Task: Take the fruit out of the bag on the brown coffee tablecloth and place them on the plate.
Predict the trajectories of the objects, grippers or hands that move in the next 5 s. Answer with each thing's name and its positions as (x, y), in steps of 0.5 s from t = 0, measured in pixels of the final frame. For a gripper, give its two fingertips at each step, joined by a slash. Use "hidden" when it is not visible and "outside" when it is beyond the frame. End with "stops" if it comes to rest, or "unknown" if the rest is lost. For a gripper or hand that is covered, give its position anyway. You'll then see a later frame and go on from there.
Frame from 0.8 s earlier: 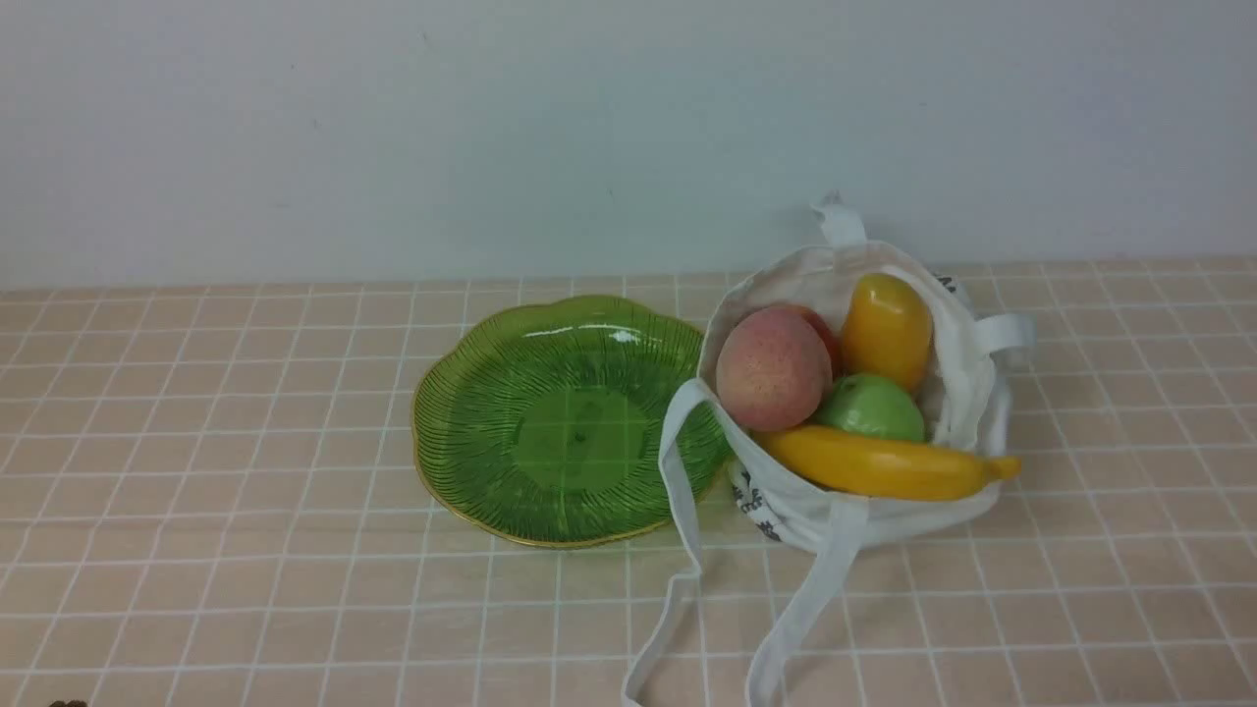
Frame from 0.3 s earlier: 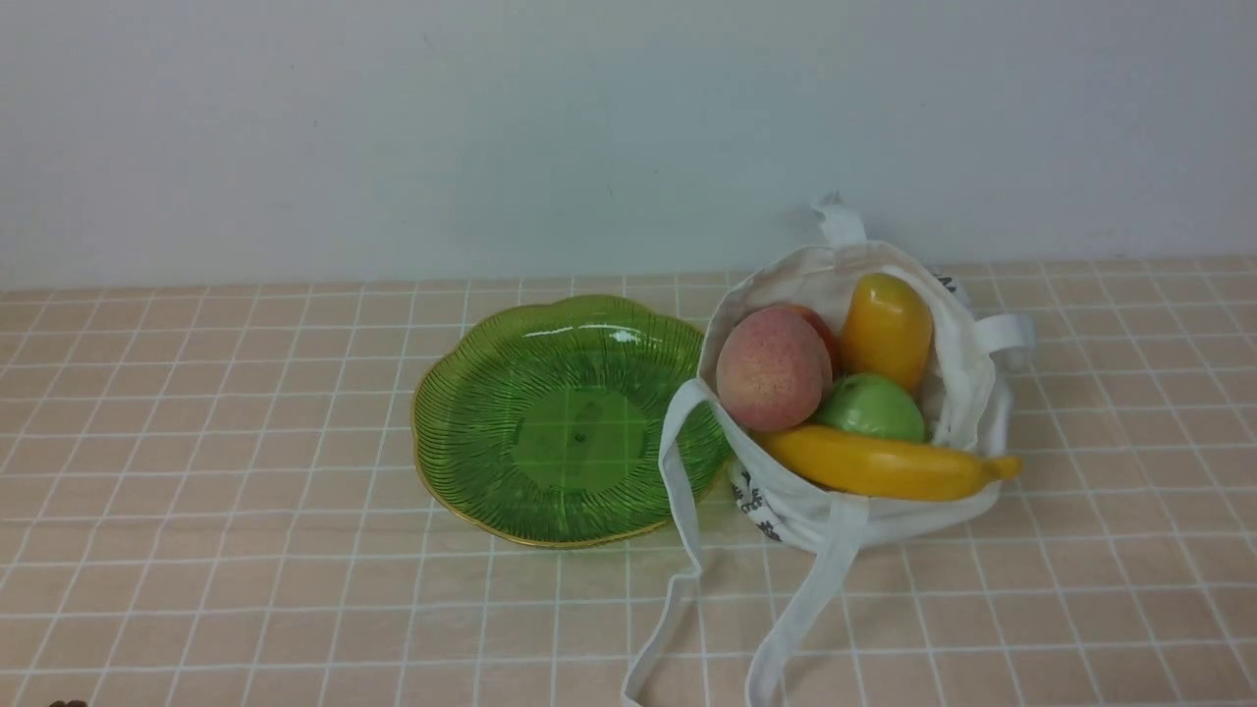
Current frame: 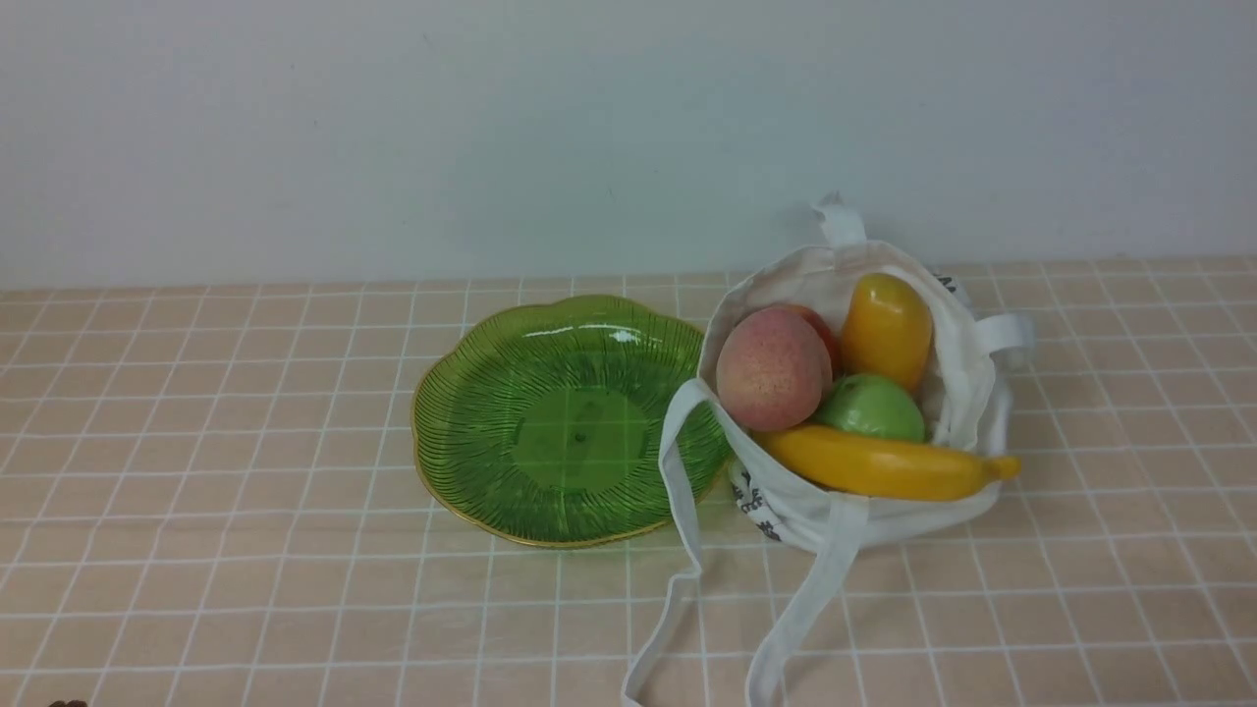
pink peach: (772, 369) (772, 369) (772, 369) (772, 369) (772, 369) (772, 369) (772, 373) (775, 380) (792, 357) (648, 274) (627, 338)
robot's right gripper: outside outside outside outside outside (930, 386)/(958, 381) (742, 336)/(826, 311) (726, 348)/(805, 320) (743, 334)/(800, 311) (612, 186)/(676, 161) (539, 292)/(609, 259)

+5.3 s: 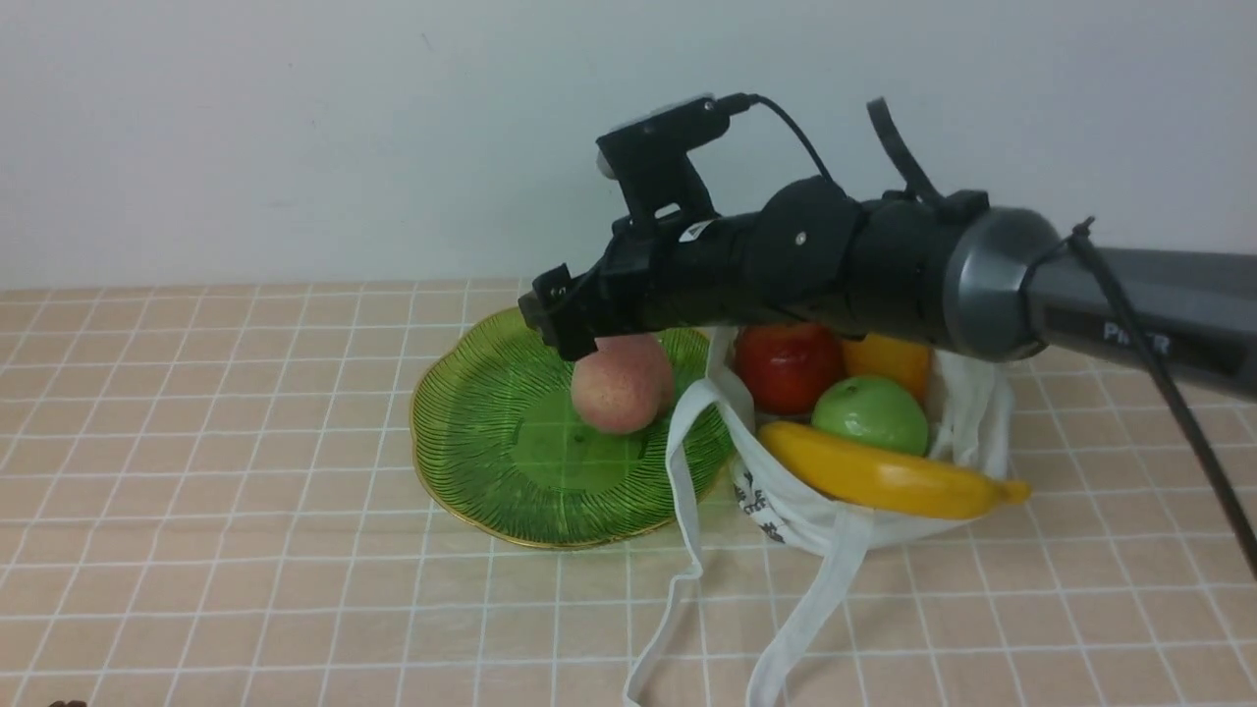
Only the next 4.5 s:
robot's right gripper: (528, 307)/(610, 265) (746, 185)/(761, 174) (1061, 393)/(1061, 393) (1163, 354)/(1164, 354) (1144, 387)/(1144, 387) (1251, 509)/(1251, 509) outside outside stops

